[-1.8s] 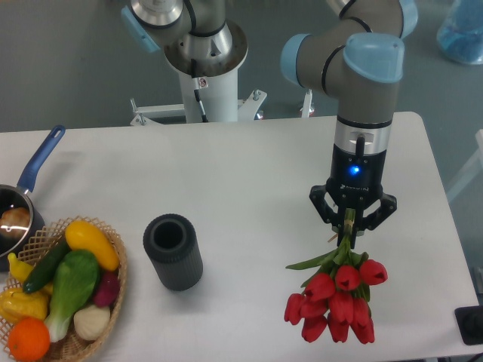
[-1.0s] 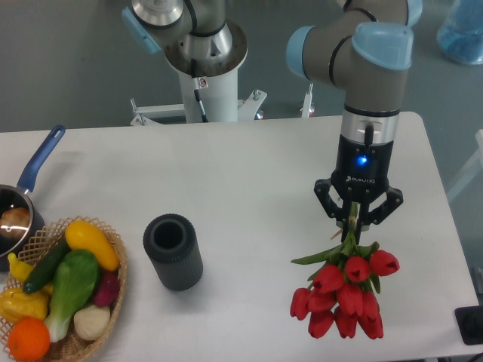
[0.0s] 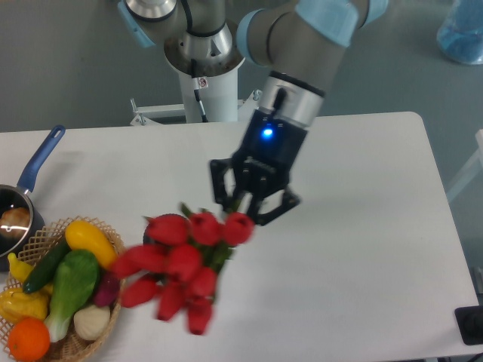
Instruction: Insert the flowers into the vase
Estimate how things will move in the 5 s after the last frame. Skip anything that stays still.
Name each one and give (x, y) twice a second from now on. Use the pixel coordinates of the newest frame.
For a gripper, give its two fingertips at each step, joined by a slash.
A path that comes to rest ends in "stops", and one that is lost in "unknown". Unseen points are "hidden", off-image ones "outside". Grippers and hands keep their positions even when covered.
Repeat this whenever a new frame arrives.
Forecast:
red tulip bouquet: (185, 260) (159, 221) (137, 186) (132, 164) (132, 136) (144, 130) (139, 140) (138, 147) (138, 152) (138, 158) (143, 162)
gripper: (234, 246)/(220, 239) (182, 236)/(170, 226) (179, 211)/(171, 203) (167, 203)/(159, 194) (160, 187)/(153, 178) (166, 191)/(160, 183) (156, 194)/(150, 185) (153, 199)/(148, 190) (152, 204)/(146, 196) (150, 207)/(145, 198) (152, 209)/(147, 201)

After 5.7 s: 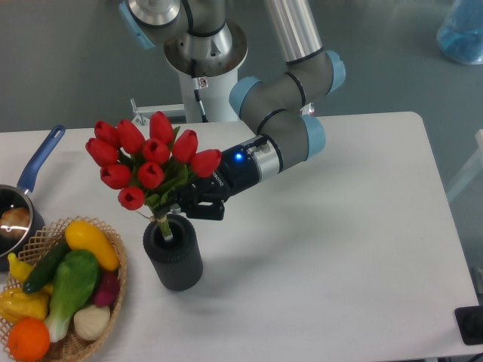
red tulip bouquet: (151, 167) (157, 173) (161, 179) (165, 184) (168, 188) (169, 192) (168, 195) (168, 198) (172, 198) (189, 198) (185, 192)
gripper: (157, 214)/(152, 206) (161, 218)/(155, 210) (166, 223)/(160, 215) (168, 227)/(163, 219) (172, 230)/(166, 222) (172, 232)/(166, 223) (171, 234)/(165, 226) (170, 236)/(164, 228) (172, 238)/(165, 229) (175, 242)/(162, 224) (177, 241)/(162, 221)

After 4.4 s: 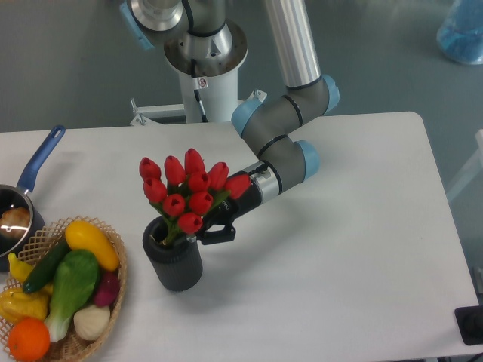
red tulip bouquet: (189, 199) (186, 192) (184, 188) (181, 187) (179, 184) (178, 181) (177, 179) (178, 181) (179, 182) (168, 196) (148, 221)
gripper: (175, 242)/(163, 224) (176, 241)/(162, 221) (178, 241)/(161, 217) (177, 242)/(160, 217) (177, 242)/(158, 215) (178, 243)/(157, 213) (178, 244)/(157, 213) (179, 246)/(158, 213) (183, 248)/(160, 214) (183, 247)/(159, 212) (187, 252)/(162, 216)

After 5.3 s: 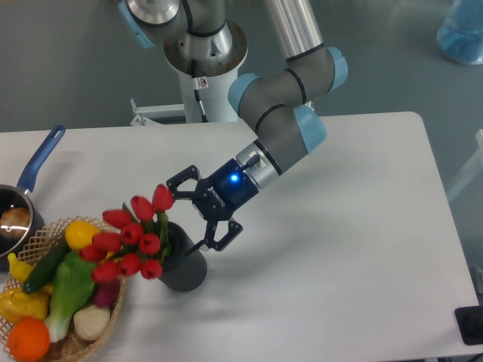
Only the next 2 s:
red tulip bouquet: (134, 238) (155, 230) stops
gripper: (185, 253)/(157, 214) (190, 252)/(161, 214) (238, 238)/(202, 205) (340, 201)/(294, 186) (390, 126)/(343, 123)

